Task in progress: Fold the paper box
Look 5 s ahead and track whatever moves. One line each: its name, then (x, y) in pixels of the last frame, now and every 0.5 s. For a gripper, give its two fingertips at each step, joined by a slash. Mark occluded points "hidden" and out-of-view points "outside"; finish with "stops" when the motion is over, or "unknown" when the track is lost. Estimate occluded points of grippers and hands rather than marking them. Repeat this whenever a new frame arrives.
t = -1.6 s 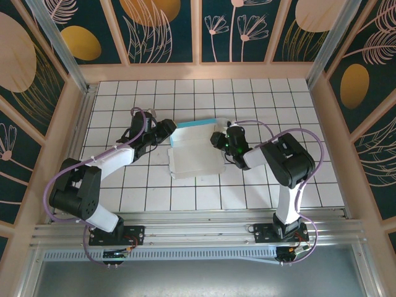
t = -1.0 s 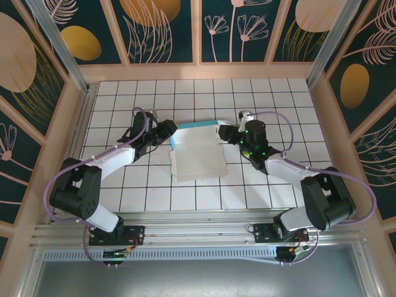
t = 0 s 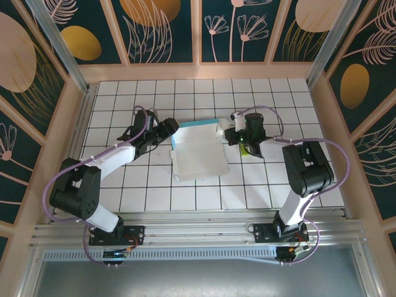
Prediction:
blue and white paper box: (199, 150) (195, 142) (191, 135) (189, 132) (188, 134) (188, 136) (188, 136) (187, 140) stops
robot's left gripper: (166, 132)/(176, 125) (159, 125)/(171, 119) (198, 146)/(199, 145) (206, 153)/(207, 153) (209, 152)/(210, 152) (206, 152)/(209, 151) (184, 139)/(189, 136) (179, 150)/(182, 148) (183, 151)/(185, 149) stops
robot's right gripper: (225, 132)/(226, 132) (225, 132)/(225, 132) (225, 132)/(225, 132) (219, 131)/(219, 131) (215, 131)/(215, 131) (212, 135)/(212, 135) (213, 135)/(213, 135) (209, 135)/(209, 135) (200, 131)/(203, 131) (199, 137)/(208, 136) (223, 118)/(232, 114)

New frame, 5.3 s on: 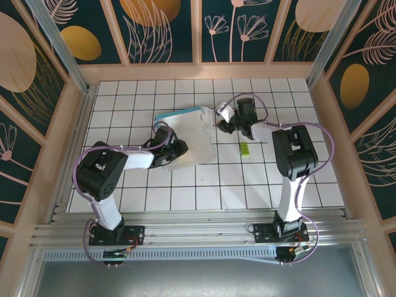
blue and white paper box: (185, 139) (185, 138) (185, 138) (184, 137) (183, 135) (182, 133) (182, 134) (184, 143) (185, 156) (186, 158) (188, 158)
robot's left gripper: (183, 149)/(186, 147) (183, 149)/(185, 148) (183, 149)/(185, 148) (183, 149)/(185, 148) (183, 148)/(184, 148) (183, 148)/(185, 147) (183, 148)/(185, 147) (179, 141)/(186, 138) (160, 102)/(173, 104) (171, 128)/(183, 135) (177, 135)/(182, 138)
robot's right gripper: (218, 122)/(223, 116) (211, 121)/(214, 114) (204, 125)/(205, 119) (197, 122)/(200, 115) (195, 117)/(199, 113) (194, 113)/(196, 112) (194, 115)/(196, 114) (197, 121)/(197, 120) (199, 132)/(199, 132) stops

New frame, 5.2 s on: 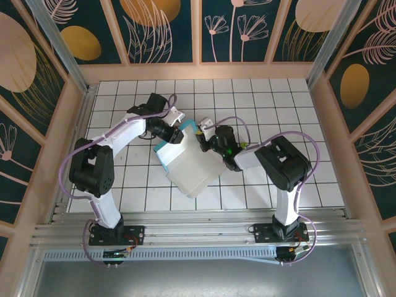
blue and white paper box: (189, 158) (189, 155) (187, 151) (187, 150) (186, 149) (186, 148) (186, 149) (186, 149) (187, 149) (191, 148) (195, 146)
robot's left gripper: (177, 137)/(181, 139) (176, 135)/(179, 138) (175, 133)/(179, 135) (175, 133)/(178, 135) (175, 131)/(178, 134) (173, 130)/(177, 132) (174, 132)/(178, 134) (174, 132)/(178, 134) (174, 132)/(180, 135) (171, 123)/(181, 129) (159, 114)/(176, 118)
robot's right gripper: (197, 132)/(198, 131) (194, 131)/(196, 129) (192, 125)/(196, 121) (187, 125)/(190, 122) (188, 121)/(188, 121) (185, 120)/(187, 119) (187, 124)/(189, 122) (187, 125)/(188, 125) (187, 128)/(193, 123) (190, 125)/(196, 121) (185, 121)/(187, 119)

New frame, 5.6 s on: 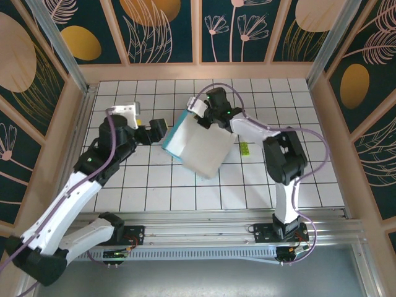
blue and white paper box: (200, 144) (226, 140) (218, 147) (218, 147) (217, 146) (210, 141) (195, 134) (189, 131) stops
lime green toy brick: (244, 148) hidden hidden hidden hidden hidden hidden hidden (244, 148) (242, 147) (189, 129)
robot's left gripper: (141, 121)/(163, 120) (141, 129)/(162, 126) (142, 133)/(162, 130) (165, 133)/(180, 143) (183, 153)/(194, 168) (163, 141)/(180, 147) (149, 146)/(165, 145) (151, 146)/(168, 144) (166, 140)/(183, 146) (148, 141)/(169, 142) (134, 139)/(157, 134)
robot's right gripper: (196, 115)/(196, 115) (202, 129)/(202, 129) (199, 146)/(194, 137) (212, 130)/(221, 128) (231, 168)/(238, 173) (226, 160)/(231, 163) (216, 143)/(217, 143) (215, 130)/(228, 131) (238, 149)/(255, 150) (245, 149)/(250, 149) (187, 133)/(193, 130)

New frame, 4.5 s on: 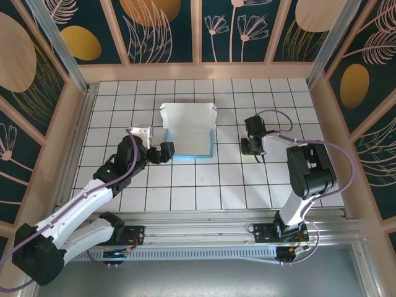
lime green toy brick: (246, 148) (192, 130) hidden (187, 144) stops
robot's left gripper: (151, 142)/(171, 143) (134, 138)/(157, 133) (137, 141)/(159, 139) (138, 134)/(157, 133) (144, 123)/(161, 123) (150, 118)/(166, 119) (159, 118)/(168, 119) (163, 119)/(168, 119) (165, 125)/(170, 124) (165, 127)/(170, 126) (166, 135)/(172, 134)
robot's right gripper: (246, 149)/(251, 149) (193, 134)/(198, 132) (185, 145)/(189, 139) (202, 129)/(213, 122) (213, 119)/(223, 115) (209, 118)/(217, 115) (207, 118)/(216, 116) (206, 122)/(213, 121) (205, 125)/(212, 124) (203, 127)/(210, 127) (202, 132)/(210, 132)

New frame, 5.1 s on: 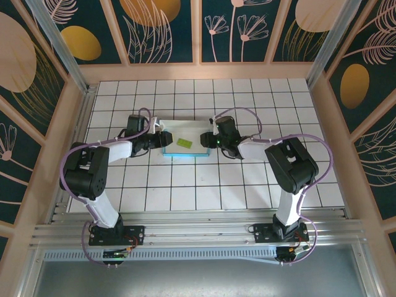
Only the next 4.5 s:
robot's left gripper: (167, 139)/(173, 138) (162, 137)/(170, 137) (147, 121)/(160, 121) (153, 114)/(165, 115) (158, 114)/(166, 115) (160, 118)/(166, 118) (158, 118)/(166, 118) (162, 127)/(170, 128) (163, 132)/(171, 132) (165, 131)/(172, 131)
robot's right gripper: (203, 138)/(211, 137) (204, 134)/(215, 133) (212, 121)/(227, 117) (208, 116)/(218, 114) (206, 118)/(213, 117) (204, 118)/(210, 117) (203, 118)/(210, 117) (201, 124)/(207, 123) (201, 130)/(208, 129) (201, 129)/(208, 128)

